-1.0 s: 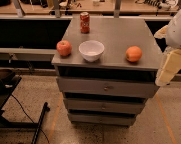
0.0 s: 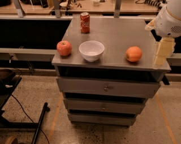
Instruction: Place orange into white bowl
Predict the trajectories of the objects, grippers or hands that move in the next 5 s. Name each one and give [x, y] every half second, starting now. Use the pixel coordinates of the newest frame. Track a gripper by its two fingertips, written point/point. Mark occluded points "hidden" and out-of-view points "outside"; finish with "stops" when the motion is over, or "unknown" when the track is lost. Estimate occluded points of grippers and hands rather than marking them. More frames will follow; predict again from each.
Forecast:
orange: [134, 54] [134, 54] [134, 54] [134, 54] [133, 54] [132, 53] [130, 51] [121, 41] [107, 33] [94, 35] [87, 39]
robot gripper: [156, 68]/[145, 29] [152, 65]/[143, 31] [148, 66]/[141, 35] [142, 68]/[135, 38] [137, 66]/[132, 42] [133, 63]/[129, 46] [130, 60]/[126, 45] [122, 51]/[117, 35] [109, 44]/[103, 26] [96, 46]/[90, 27] [89, 49]/[83, 30]

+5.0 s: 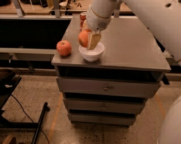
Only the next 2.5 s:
orange: [87, 39] [88, 41] [90, 50] stops
robot gripper: [89, 49]/[83, 30] [90, 51]/[82, 28] [94, 57]/[80, 22] [96, 57]/[81, 22] [104, 56]/[92, 19] [112, 55]/[103, 16]

